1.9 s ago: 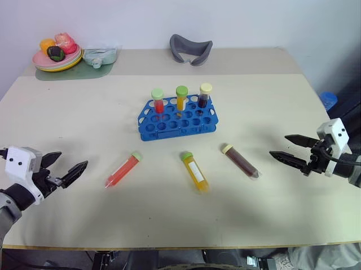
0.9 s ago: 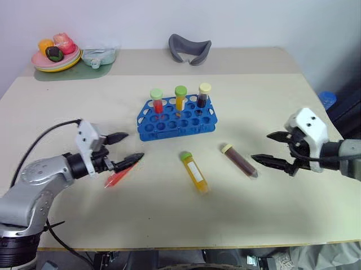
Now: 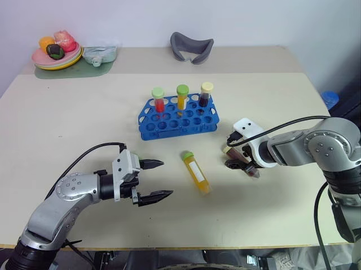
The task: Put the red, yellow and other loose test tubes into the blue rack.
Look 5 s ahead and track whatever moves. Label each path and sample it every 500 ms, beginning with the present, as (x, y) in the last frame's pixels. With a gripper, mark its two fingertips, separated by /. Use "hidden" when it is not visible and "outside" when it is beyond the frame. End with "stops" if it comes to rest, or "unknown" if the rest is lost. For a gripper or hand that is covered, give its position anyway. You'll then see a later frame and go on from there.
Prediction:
dark brown test tube with cream cap: (241, 162) (241, 162) (230, 145) (219, 128) (214, 103) (210, 102) (206, 102) (209, 111) stops
left gripper: (164, 163)/(173, 191) (164, 161)/(174, 190) (156, 158)/(168, 184) (149, 154)/(162, 179) (144, 141)/(160, 161) (145, 141)/(162, 159) (146, 142)/(163, 160) (147, 141)/(164, 159) (142, 140)/(158, 159) (140, 148)/(154, 169) (140, 149)/(154, 170)
right gripper: (241, 150)/(225, 164) (241, 152)/(226, 165) (232, 136)/(218, 146) (223, 119)/(211, 127) (220, 94)/(206, 98) (217, 94)/(203, 98) (212, 96)/(198, 98) (219, 88)/(193, 94) (224, 122)/(208, 142) (205, 147)/(189, 163) (207, 154)/(192, 164)

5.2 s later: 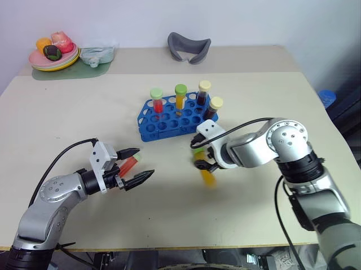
yellow test tube with green cap: (204, 167) (218, 166) (222, 166) (226, 165) (226, 165) (206, 134) (189, 94) (183, 102) (181, 106) (183, 115) (184, 115)
left gripper: (140, 150)/(155, 170) (141, 148)/(156, 168) (142, 147)/(158, 167) (143, 147)/(158, 168) (144, 148)/(159, 168) (140, 145)/(155, 164) (128, 133)/(147, 149) (126, 130)/(146, 144) (131, 134)/(150, 148) (134, 134)/(152, 149) (112, 132)/(134, 145)
right gripper: (209, 156)/(195, 164) (220, 157)/(207, 166) (223, 159)/(212, 168) (227, 156)/(213, 166) (225, 159)/(215, 164) (209, 128)/(196, 133) (195, 84)/(179, 89) (190, 93)/(175, 97) (187, 95)/(172, 101) (188, 93)/(165, 106) (195, 61)/(167, 88)

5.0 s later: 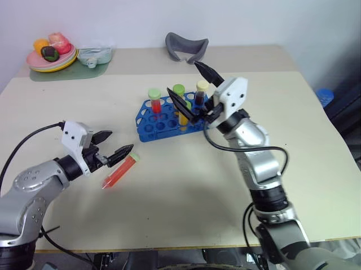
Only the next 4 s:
red test tube with light green cap: (121, 171) (124, 169) (124, 169) (125, 169) (118, 164) (134, 121) (149, 96) (157, 103) (164, 110)
left gripper: (112, 132)/(134, 145) (112, 144)/(131, 159) (117, 154)/(132, 169) (120, 155)/(133, 169) (116, 156)/(127, 163) (131, 113)/(143, 119) (145, 89)/(159, 94) (153, 97)/(166, 102) (160, 105)/(173, 109)
right gripper: (195, 61)/(167, 88) (195, 132)/(188, 166) (193, 149)/(190, 183) (193, 154)/(190, 188) (191, 154)/(188, 189) (194, 149)/(188, 181) (198, 145)/(189, 175) (199, 145)/(189, 173) (201, 145)/(190, 171)

